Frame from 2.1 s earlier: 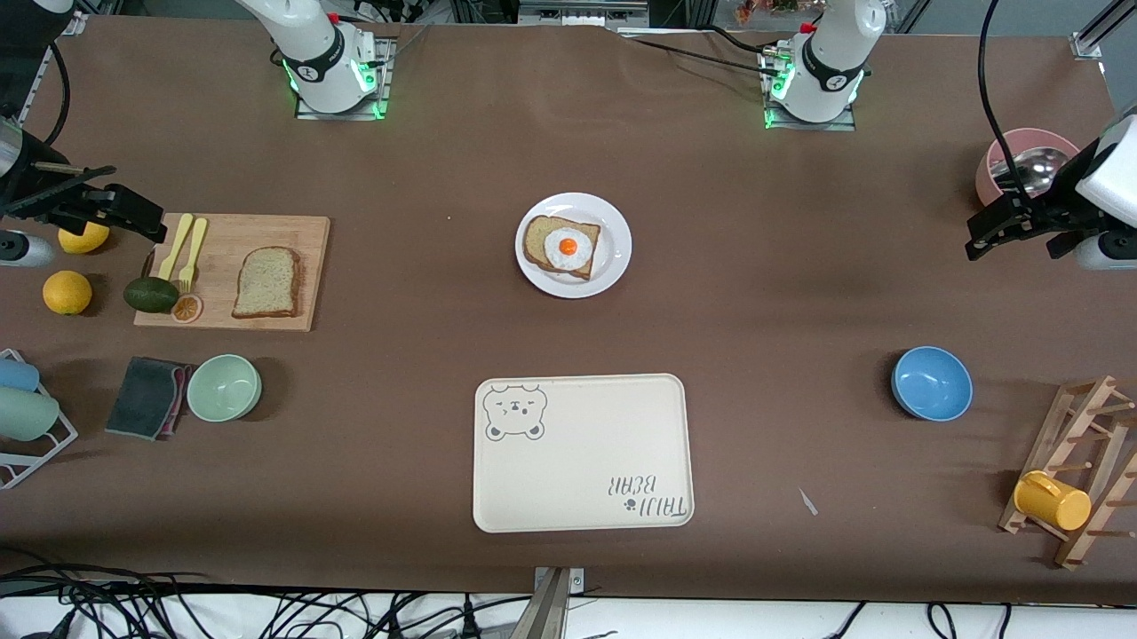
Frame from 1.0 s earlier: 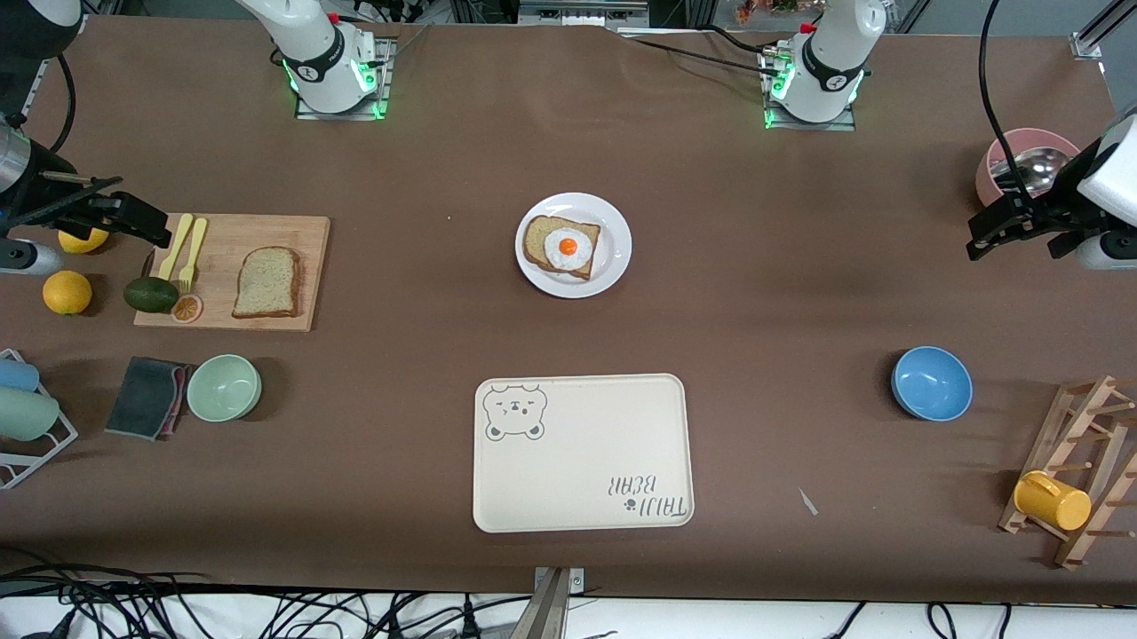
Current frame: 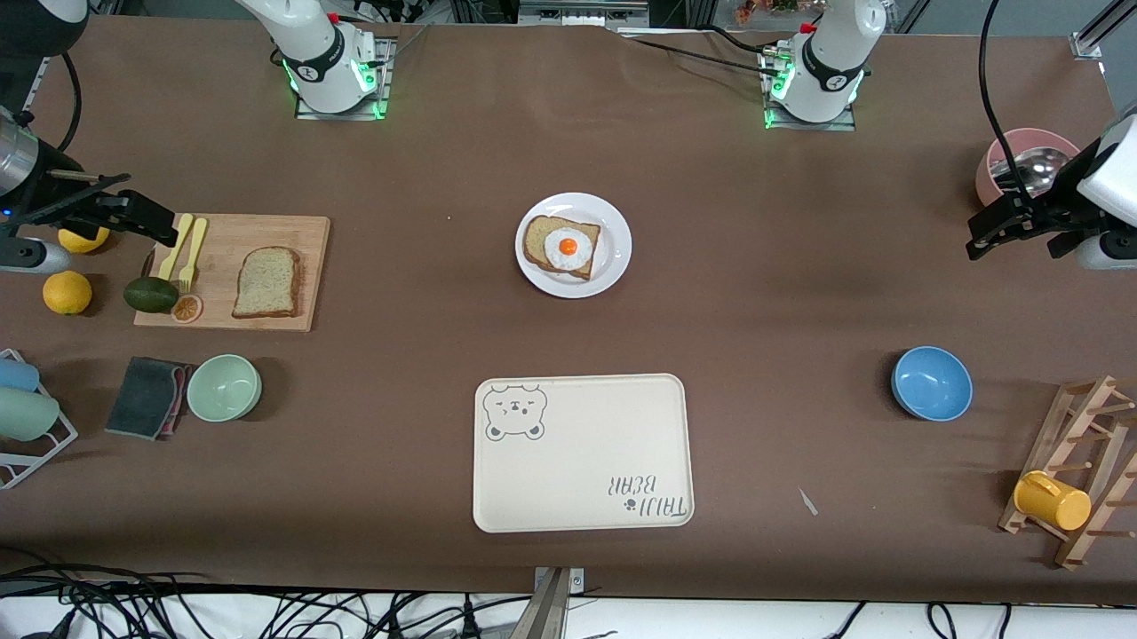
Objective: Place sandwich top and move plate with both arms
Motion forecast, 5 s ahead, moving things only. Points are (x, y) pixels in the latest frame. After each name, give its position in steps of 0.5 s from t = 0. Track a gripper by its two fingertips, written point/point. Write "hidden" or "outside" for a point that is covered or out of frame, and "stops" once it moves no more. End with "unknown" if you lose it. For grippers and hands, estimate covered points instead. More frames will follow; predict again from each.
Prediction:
robot's right gripper: (100, 233)/(172, 240) (108, 234)/(180, 239) (117, 236)/(187, 241) (188, 263)/(243, 269) (257, 282)/(301, 285) (266, 278)/(303, 281) (271, 288)/(307, 291) (274, 291)/(308, 294) (281, 292)/(297, 294) (283, 293)/(293, 293) (282, 292)/(305, 294)

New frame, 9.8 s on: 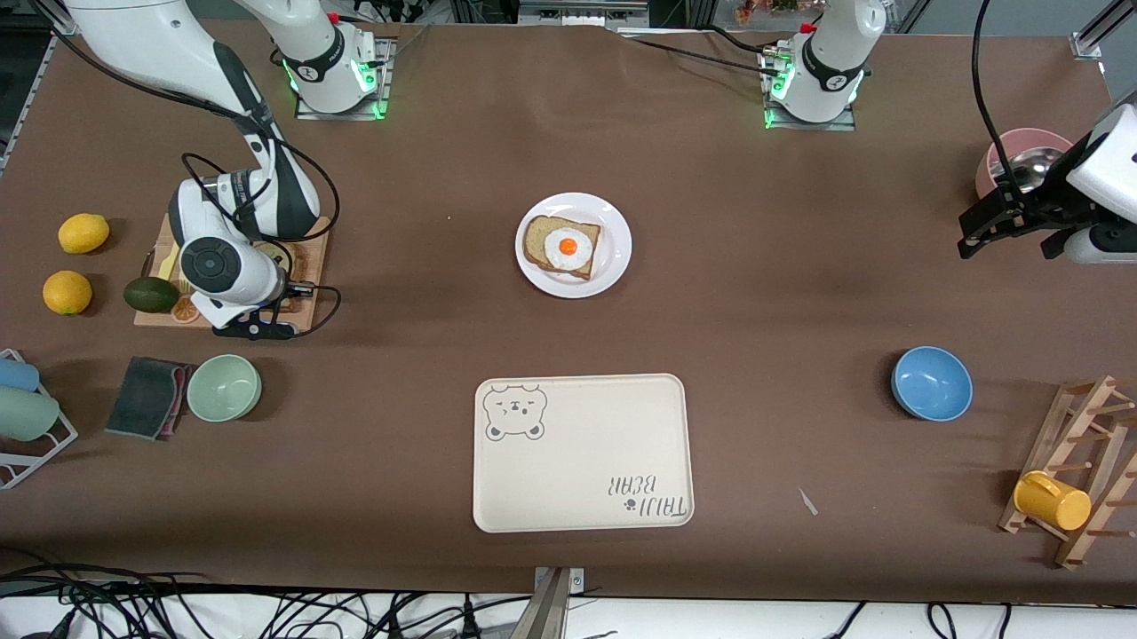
plain bread slice: (265, 277) hidden hidden (309, 268) hidden (553, 241) (564, 233) stops
robot's right gripper: (284, 292)/(287, 292) (270, 291)/(273, 291) (280, 289)/(283, 289) (384, 282)/(387, 282) (523, 250)/(525, 251) (575, 242)/(577, 242) (584, 228)/(586, 229) (578, 233)/(580, 233) (575, 237)/(589, 238) (563, 239)/(611, 244) (476, 282)/(532, 298)

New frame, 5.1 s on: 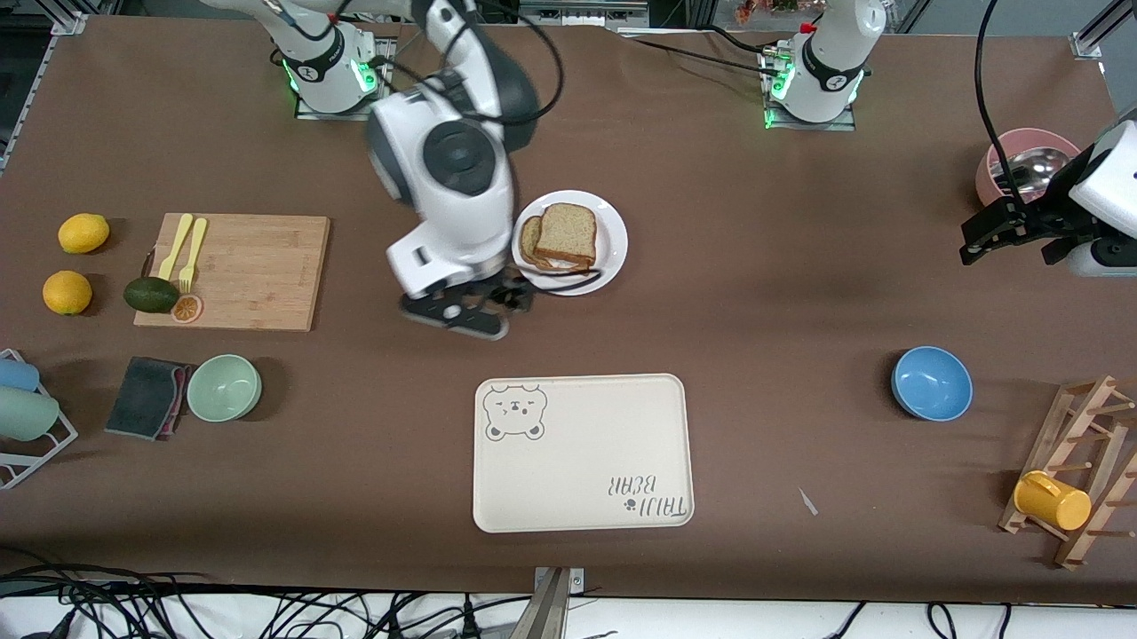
robot's left gripper: (965, 257)/(1042, 257) (966, 254)/(1043, 254) (995, 258)/(1070, 254) (979, 261)/(1050, 255) (938, 275)/(999, 271) (872, 301)/(919, 296) (788, 323)/(829, 318) (732, 307)/(765, 304) (681, 285)/(709, 291) (662, 270)/(684, 278) (630, 254)/(652, 261)
robot's right gripper: (448, 296)/(505, 311) (334, 309)/(392, 327) (262, 287)/(321, 301) (179, 265)/(239, 278) (121, 227)/(183, 241) (116, 208)/(180, 221) (104, 215)/(172, 223) (93, 224)/(163, 231) stops

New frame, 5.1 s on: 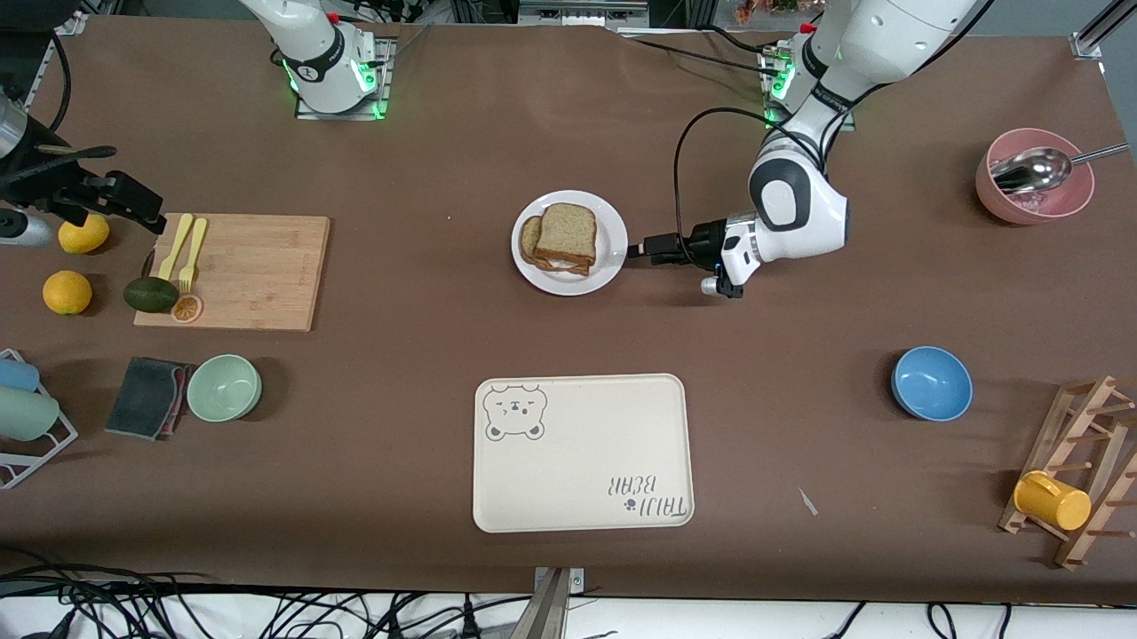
plain bread slice: (567, 233) (567, 233) (567, 233) (567, 233) (566, 234) (567, 245) (571, 267) (564, 307) (576, 356) (581, 403) (589, 445)
white plate: (570, 243) (570, 243) (570, 243) (570, 243) (567, 243) (566, 250) (569, 272) (558, 312) (573, 361) (579, 404) (588, 445)
bread slice with fried egg: (558, 245) (558, 245) (558, 245) (558, 245) (556, 245) (554, 254) (556, 278) (542, 321) (555, 372) (563, 416) (570, 458)
robot's left gripper: (627, 253)/(649, 260) (609, 246)/(630, 254) (604, 242)/(623, 249) (605, 240)/(621, 247) (606, 241)/(612, 244) (608, 243)/(609, 243) (612, 265)/(613, 265) (605, 299)/(605, 300) (618, 344)/(619, 344) (623, 387)/(624, 387) (628, 423)/(629, 423)
robot's right gripper: (88, 220)/(160, 228) (95, 224)/(166, 231) (97, 225)/(168, 231) (97, 225)/(168, 231) (92, 228)/(164, 235) (93, 230)/(167, 236) (86, 233)/(161, 240) (87, 234)/(162, 241) (97, 234)/(170, 240) (110, 233)/(180, 238) (112, 232)/(181, 237)

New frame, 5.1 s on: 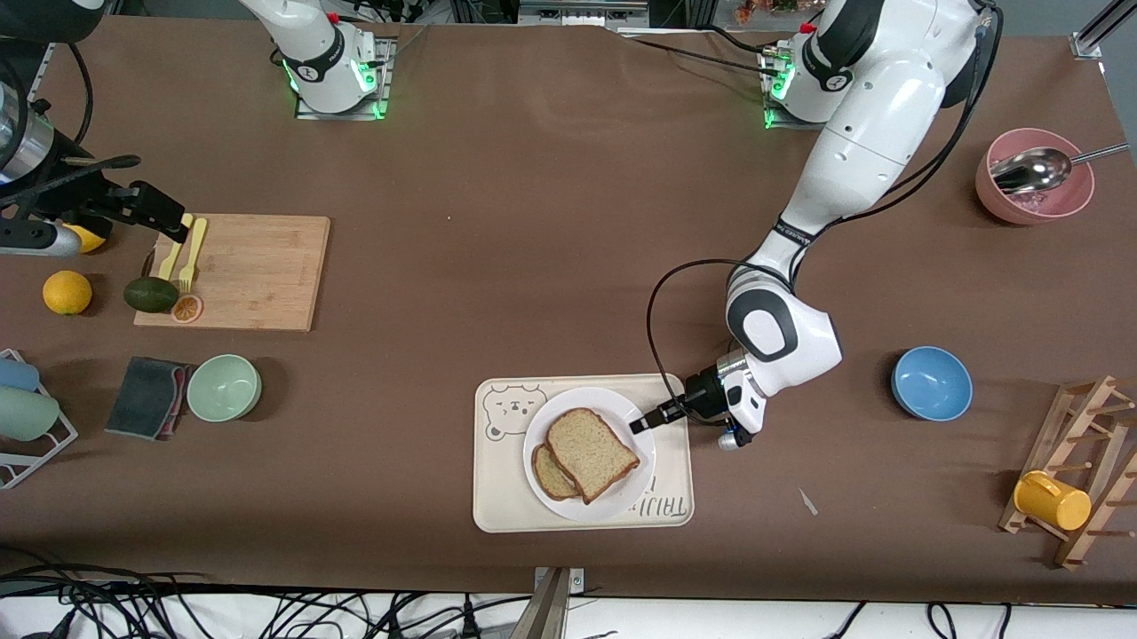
robot's left gripper: (629, 429)/(630, 428) (627, 439)/(632, 437) (629, 438)/(648, 432) (640, 416)/(661, 410) (662, 374)/(686, 371) (702, 329)/(730, 329) (753, 303)/(785, 305) (794, 278)/(831, 283) (844, 277)/(890, 276) (906, 282)/(959, 277) (966, 268)/(1027, 262)

